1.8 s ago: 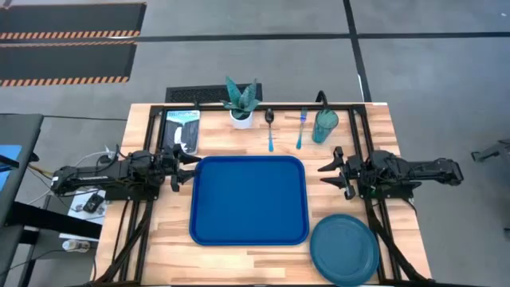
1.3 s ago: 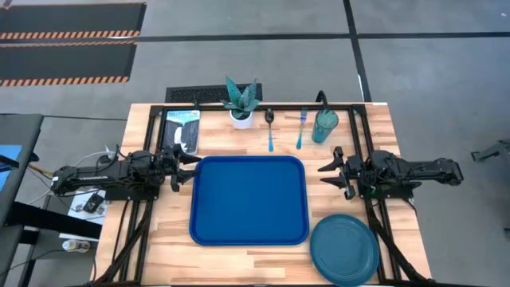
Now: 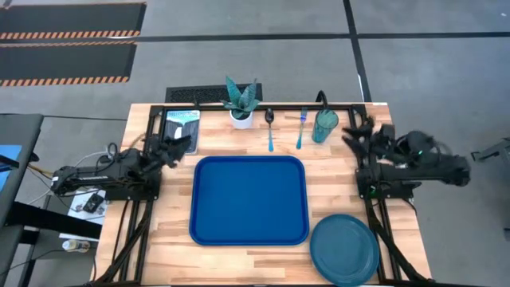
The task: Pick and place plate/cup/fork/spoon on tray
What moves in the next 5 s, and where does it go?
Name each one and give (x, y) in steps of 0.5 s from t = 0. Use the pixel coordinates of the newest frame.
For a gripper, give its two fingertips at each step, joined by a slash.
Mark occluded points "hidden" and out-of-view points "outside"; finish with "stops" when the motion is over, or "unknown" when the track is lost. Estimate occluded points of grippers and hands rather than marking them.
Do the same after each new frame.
translucent teal cup: (324, 126) (324, 126) (324, 126) (324, 126) (321, 123) (316, 119) (286, 130) (240, 152) (237, 159) (234, 162) (232, 161)
robot's left gripper: (190, 135)/(190, 140) (191, 123)/(195, 126) (202, 121)/(211, 128) (176, 112)/(186, 118) (174, 110)/(184, 116) (174, 109)/(185, 115) (172, 109)/(183, 116) (165, 113)/(177, 121) stops
robot's right gripper: (342, 135)/(343, 126) (360, 104)/(371, 100) (339, 110)/(351, 108) (332, 114)/(344, 111) (333, 124)/(340, 123) (331, 119)/(332, 119) (288, 119)/(288, 119) (242, 148)/(242, 147) (239, 151)/(239, 151) (238, 154)/(239, 153) (235, 155)/(238, 151)

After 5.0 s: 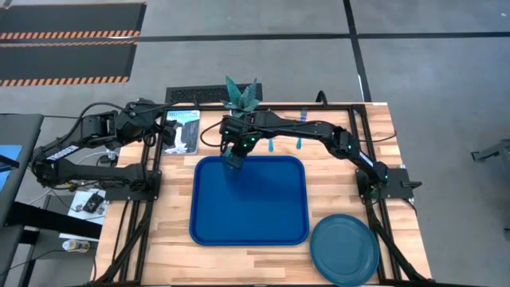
translucent teal cup: (232, 161) (229, 160) (228, 160) (228, 160) (228, 160) (226, 160) (222, 159) (220, 159) (216, 159) stops
robot's left gripper: (163, 113)/(175, 120) (163, 113)/(175, 120) (161, 113)/(173, 121) (146, 110)/(158, 117) stops
robot's right gripper: (235, 155)/(238, 151) (229, 154)/(233, 146) (237, 139)/(240, 131) (311, 126)/(311, 126) (261, 152)/(261, 151) (243, 162)/(243, 161) (231, 165)/(232, 165) (231, 161)/(231, 161) (226, 157)/(226, 156) (276, 156)/(278, 154) (327, 197)/(333, 186)

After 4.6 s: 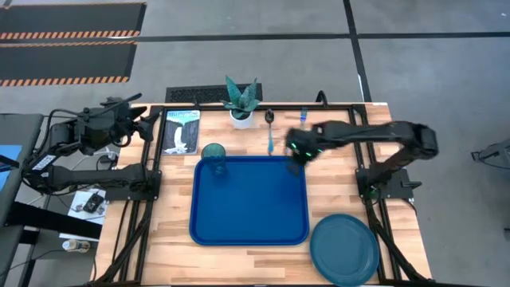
round teal plate: (344, 250) (344, 250) (342, 255) (338, 256) (337, 256) (334, 254) (326, 247) (300, 225) (274, 204) (248, 191) (237, 199)
robot's right gripper: (295, 162)/(299, 157) (329, 206)/(335, 195) (335, 216)/(339, 204) (337, 218)/(340, 206) (334, 223)/(337, 210) (333, 222)/(335, 213) (337, 217)/(337, 216) (337, 207)/(337, 207) (298, 179)/(298, 179) (271, 174)/(271, 173) (258, 178)/(259, 177)

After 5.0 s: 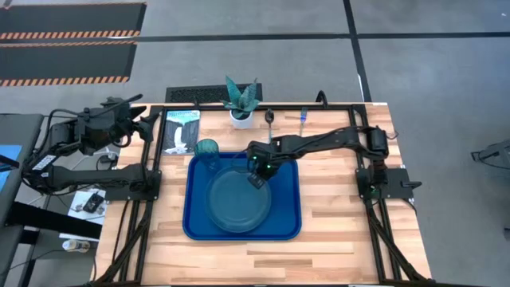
round teal plate: (237, 199) (235, 202) (236, 202) (234, 203) (230, 203) (226, 203) (222, 203) stops
robot's right gripper: (258, 178)/(259, 177) (252, 179)/(256, 176) (270, 181)/(273, 176) (275, 198)/(275, 198) (267, 203)/(268, 202) (255, 196)/(255, 196) (252, 186)/(252, 185) (289, 149)/(293, 147) (268, 128)/(277, 124) stops

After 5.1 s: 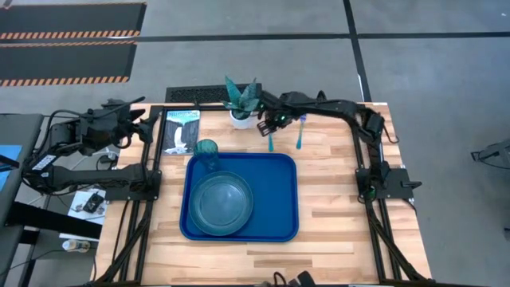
robot's left gripper: (146, 111)/(158, 117) (170, 109)/(179, 117) (239, 119)/(248, 126) (267, 130)/(275, 138) (277, 128)/(285, 135) (270, 122)/(279, 127) (267, 131)/(277, 136) (268, 131)/(277, 135) (269, 136)/(275, 138) (271, 137)/(271, 137) (278, 136)/(278, 136)
robot's right gripper: (271, 128)/(278, 124) (310, 125)/(317, 122) (319, 134)/(326, 132) (318, 136)/(325, 134) (316, 140)/(322, 137) (315, 143)/(320, 140) (314, 145)/(320, 142) (314, 147)/(319, 144) (312, 153)/(316, 149) (309, 154)/(313, 150) (318, 145)/(323, 141)

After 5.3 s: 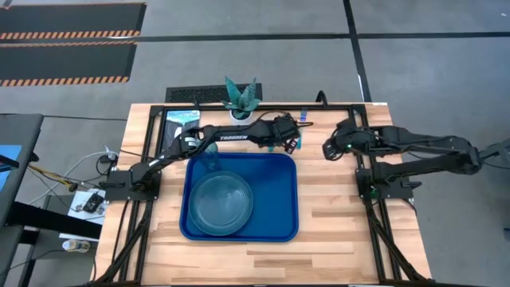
blue-handled spoon: (279, 132) (279, 132) (279, 132) (280, 132) (281, 133) (283, 134) (283, 135) (283, 135) (283, 135) (286, 135) (291, 135)
robot's left gripper: (278, 133)/(278, 133) (276, 128)/(284, 133) (271, 130)/(282, 135) (272, 137)/(276, 139) (273, 140)/(273, 140) (277, 140)/(277, 140) (276, 137)/(276, 137) (257, 134)/(257, 134) (208, 132)/(212, 135) (193, 137)/(204, 147) (194, 139)/(204, 149)
robot's right gripper: (327, 141)/(333, 138) (323, 147)/(330, 143) (322, 149)/(328, 145) (318, 151)/(323, 147) (315, 152)/(321, 148) (323, 133)/(329, 131) (316, 129)/(324, 129) (297, 119)/(306, 115) (291, 122)/(299, 118) (293, 122)/(297, 120) (295, 119)/(295, 119)

